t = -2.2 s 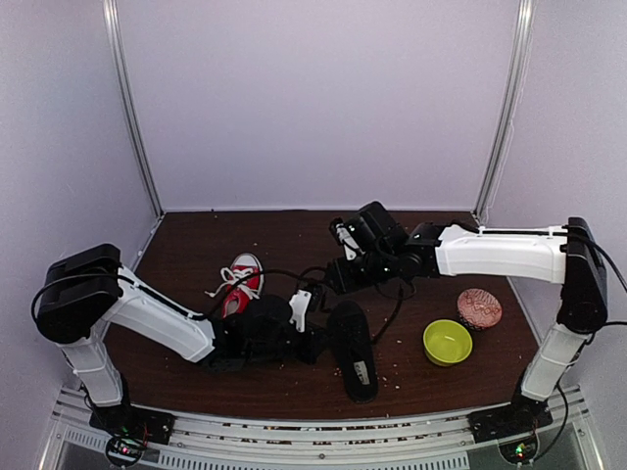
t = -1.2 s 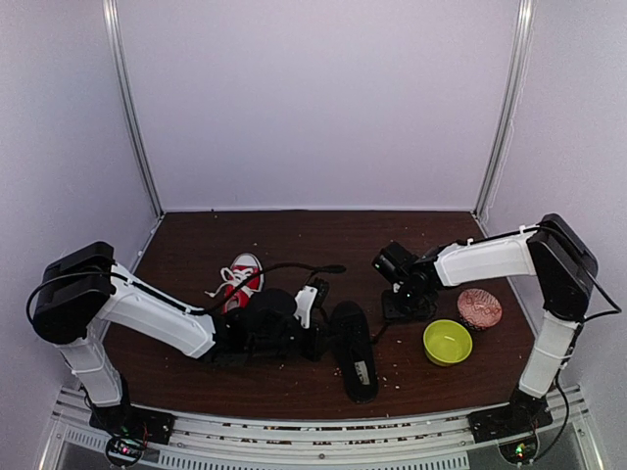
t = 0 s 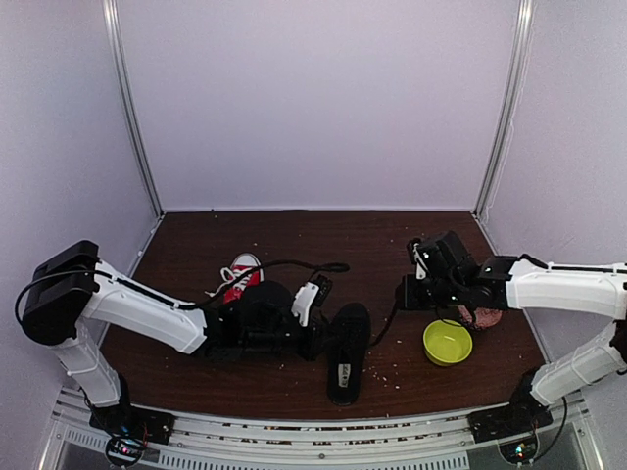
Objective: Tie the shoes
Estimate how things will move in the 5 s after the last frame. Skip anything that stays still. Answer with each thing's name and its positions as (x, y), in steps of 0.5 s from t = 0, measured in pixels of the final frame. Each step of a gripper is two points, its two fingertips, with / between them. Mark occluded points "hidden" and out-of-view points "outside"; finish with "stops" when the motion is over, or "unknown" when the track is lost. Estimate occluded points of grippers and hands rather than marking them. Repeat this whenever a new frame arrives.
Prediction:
left gripper: (340, 336)/(340, 340) (345, 327)/(341, 339) (356, 322)/(348, 337) (359, 321)/(352, 335) (362, 320)/(358, 333) (360, 319)/(358, 329) (356, 314)/(355, 318) (347, 320)/(346, 325) (339, 317)/(339, 321) stops
right gripper: (396, 296)/(397, 300) (382, 264)/(382, 268) (374, 261)/(374, 264) (370, 259)/(370, 263) (364, 257)/(364, 261) (361, 256)/(361, 259) (360, 256)/(360, 260) (340, 270)/(340, 275) (334, 278)/(335, 288) (368, 321)/(370, 328) (352, 330)/(354, 339)

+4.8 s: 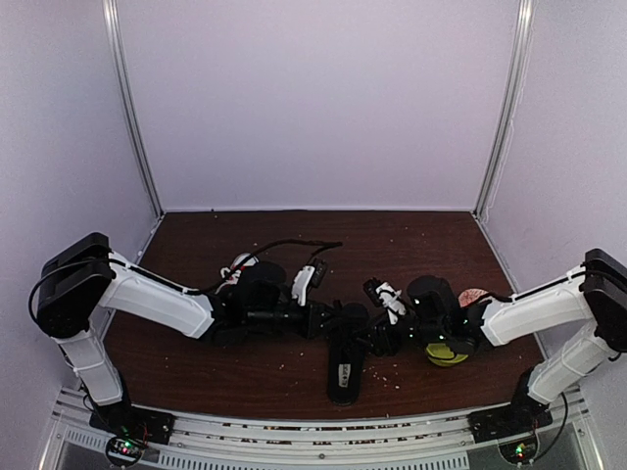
black shoe: (348, 353) (348, 353) (348, 353) (348, 353) (352, 359) (357, 364) (361, 368) stops
left gripper: (341, 315)/(341, 319) (343, 316)/(343, 320) (344, 315)/(344, 319) (346, 313)/(346, 317) (348, 324)/(348, 328) (349, 335)/(349, 339) (351, 343)/(351, 347) (352, 342)/(352, 346) (352, 341)/(352, 345) (357, 341)/(357, 345) (361, 342)/(361, 346)
right gripper: (357, 332)/(359, 341) (346, 326)/(348, 336) (339, 326)/(340, 334) (349, 322)/(350, 326) (367, 329)/(368, 332) (384, 336)/(385, 339) (397, 343)/(398, 346) (387, 350)/(388, 354) (376, 357)/(377, 361) (385, 358)/(386, 362) (389, 366)/(391, 371)

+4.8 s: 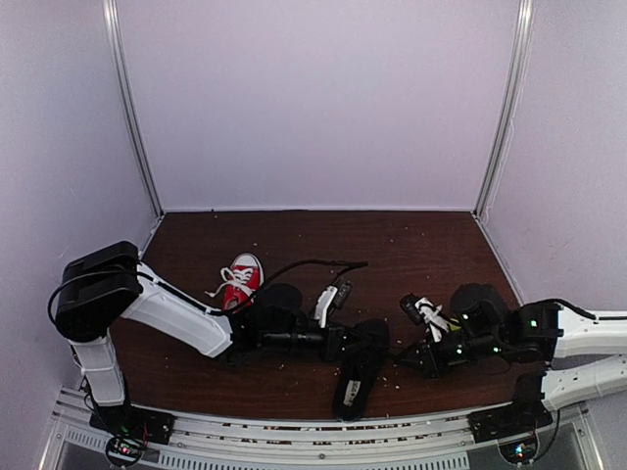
right gripper: (395, 357)/(396, 360) (377, 385)/(380, 391) (354, 392)/(359, 402) (351, 386)/(356, 396) (362, 370)/(365, 379) (367, 363)/(369, 371) (370, 364)/(372, 371) (367, 366)/(369, 373) (371, 355)/(373, 362) (383, 352)/(384, 358) (384, 374)/(387, 380)

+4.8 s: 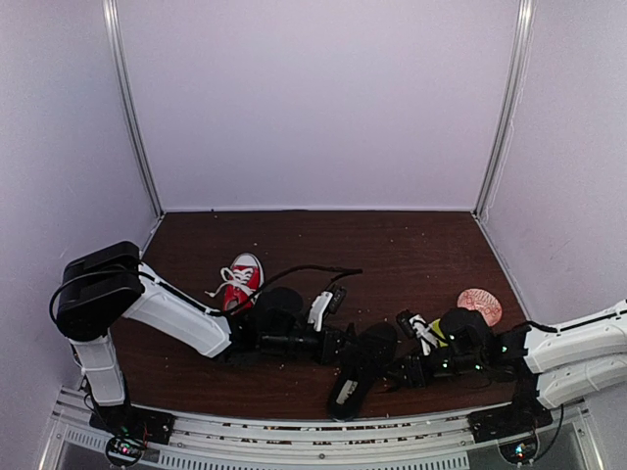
right gripper: (384, 372)/(386, 377) (385, 379)/(388, 386) (355, 371)/(357, 377) (343, 372)/(346, 384) (337, 368)/(341, 390) (365, 338)/(369, 351) (391, 341)/(392, 347) (380, 354)/(382, 361) (372, 358)/(374, 368) (364, 359)/(366, 367) (358, 358)/(359, 364)

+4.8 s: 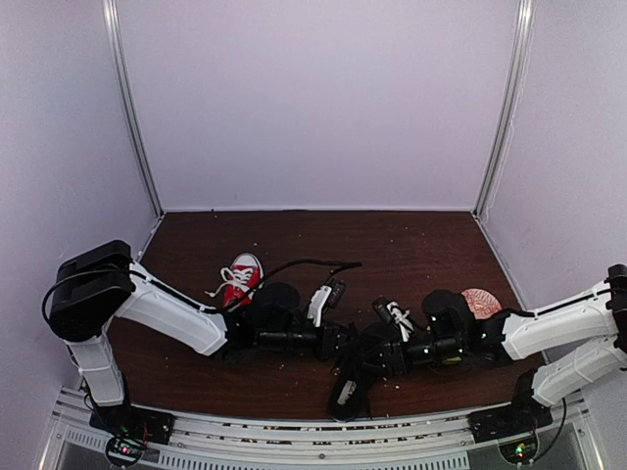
left gripper: (356, 338)/(356, 342) (355, 337)/(354, 344) (355, 337)/(353, 347) (359, 338)/(356, 351) (365, 346)/(361, 361) (367, 353)/(361, 368) (370, 352)/(364, 366) (371, 353)/(369, 361) (371, 353)/(369, 357) (367, 351)/(366, 355) (364, 346)/(363, 350)
right gripper: (359, 359)/(360, 365) (358, 357)/(359, 362) (357, 354)/(358, 358) (360, 353)/(361, 357) (364, 353)/(365, 357) (364, 353)/(365, 357) (364, 354)/(365, 358) (364, 355)/(365, 359) (366, 354)/(367, 358) (376, 352)/(377, 356) (383, 352)/(384, 357)

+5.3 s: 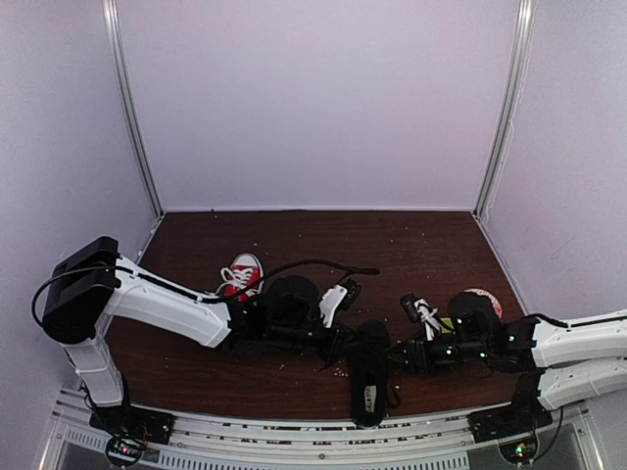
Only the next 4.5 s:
left gripper: (362, 343)/(362, 347) (362, 341)/(362, 345) (363, 340)/(362, 344) (363, 339)/(362, 343) (363, 339)/(362, 343) (362, 340)/(361, 348) (360, 343)/(357, 356) (365, 345)/(361, 358) (371, 344)/(368, 354) (376, 345)/(375, 351)
right gripper: (387, 352)/(388, 357) (378, 356)/(380, 365) (379, 362)/(381, 370) (379, 359)/(381, 365) (375, 355)/(377, 359) (370, 368)/(372, 373) (370, 368)/(372, 373) (370, 368)/(372, 373) (371, 365)/(373, 371) (374, 360)/(375, 367)

